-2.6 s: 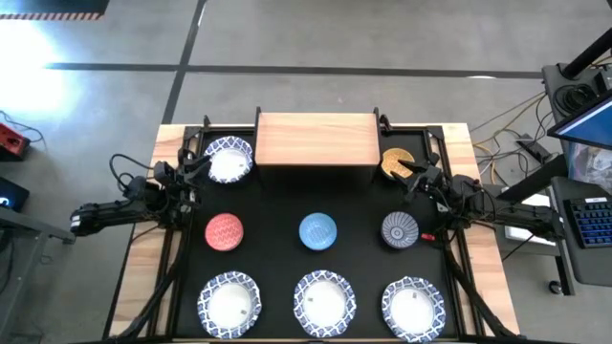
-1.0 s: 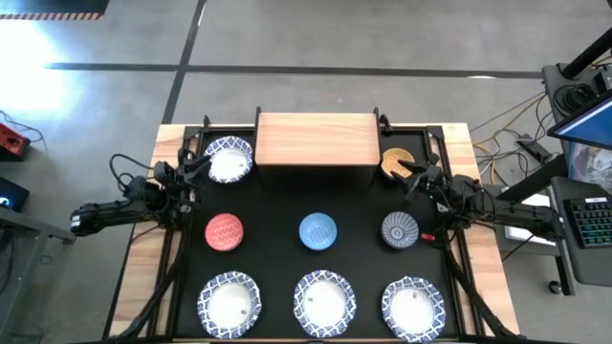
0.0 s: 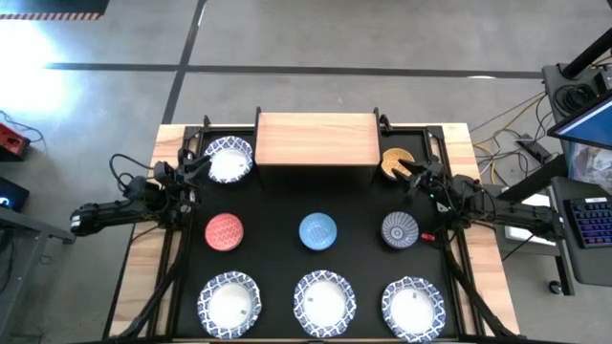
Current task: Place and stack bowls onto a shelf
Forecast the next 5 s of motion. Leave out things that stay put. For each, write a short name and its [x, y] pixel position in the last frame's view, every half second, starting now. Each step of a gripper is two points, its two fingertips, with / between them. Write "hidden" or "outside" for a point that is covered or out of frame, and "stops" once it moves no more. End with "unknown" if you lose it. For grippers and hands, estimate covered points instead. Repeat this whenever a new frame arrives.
right gripper: [392, 169]/[398, 160] [393, 168]/[398, 159] [394, 168]/[399, 158] [396, 166]/[401, 157] [395, 172]/[399, 163] [391, 183]/[395, 173] [389, 196]/[391, 187] [389, 215]/[388, 205] [391, 228]/[387, 218] [393, 238]/[387, 229] [393, 242]/[387, 233]

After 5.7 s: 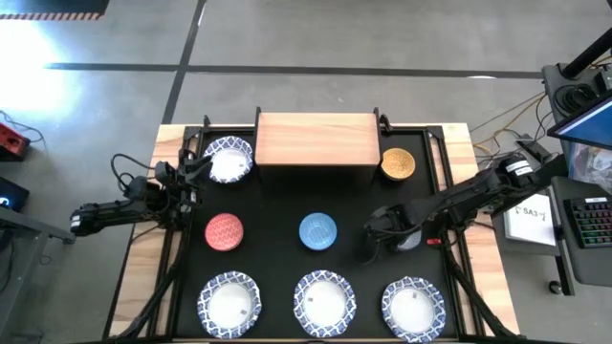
gray striped bowl: [404, 232] [382, 216] [362, 177] hidden hidden hidden hidden [352, 137] stops
right gripper: [394, 241]/[391, 238] [375, 225]/[372, 222] [354, 188]/[352, 185] [352, 165]/[351, 162] [347, 151]/[346, 148] [344, 147]/[343, 144] stops

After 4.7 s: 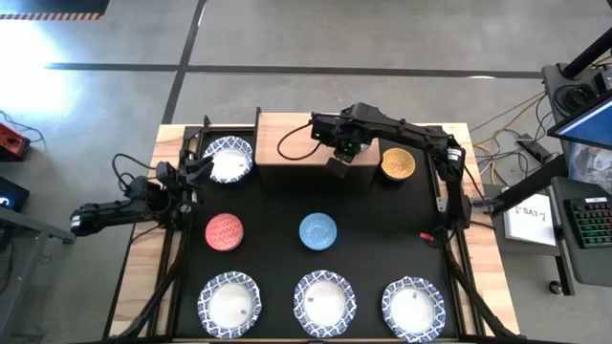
right gripper: [341, 147]/[342, 141] [343, 150]/[344, 141] [346, 161]/[347, 151] [353, 186]/[352, 176] [378, 191]/[376, 182] [396, 182]/[396, 173] [401, 161]/[404, 151] [400, 154]/[405, 145] [403, 156]/[408, 147] [403, 159]/[409, 151] [403, 160]/[408, 153]

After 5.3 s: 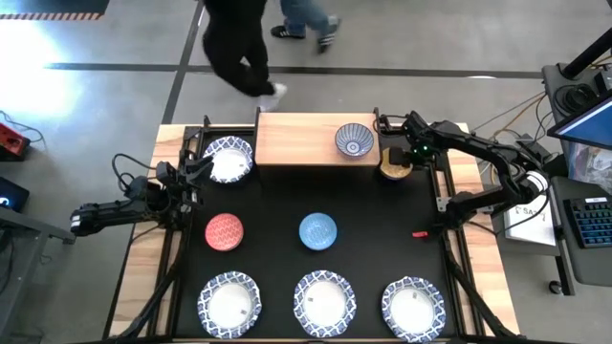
yellow patterned bowl: [396, 162] [395, 162] [394, 162] [394, 161] [395, 150] [398, 155] [396, 172] [392, 192] [377, 193] [363, 179] [359, 156]
right gripper: [403, 159]/[406, 154] [403, 158]/[404, 155] [403, 158]/[404, 155] [403, 157]/[404, 154] [404, 145]/[405, 142] [407, 149]/[409, 146] [405, 166]/[407, 163] [402, 185]/[404, 183] [388, 184]/[389, 181] [374, 168]/[375, 165] [370, 146]/[371, 143]

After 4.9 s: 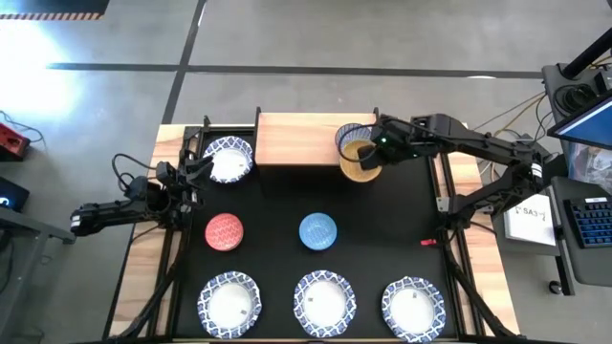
yellow patterned bowl: [361, 161] [354, 139] stops
right gripper: [371, 150]/[372, 147] [364, 130]/[365, 127] [365, 128]/[366, 125] [365, 129]/[367, 125] [365, 130]/[368, 124] [366, 131]/[370, 122] [367, 135]/[371, 125] [369, 154]/[369, 143] [362, 179]/[361, 169] [344, 205]/[343, 195] [326, 231]/[324, 222]

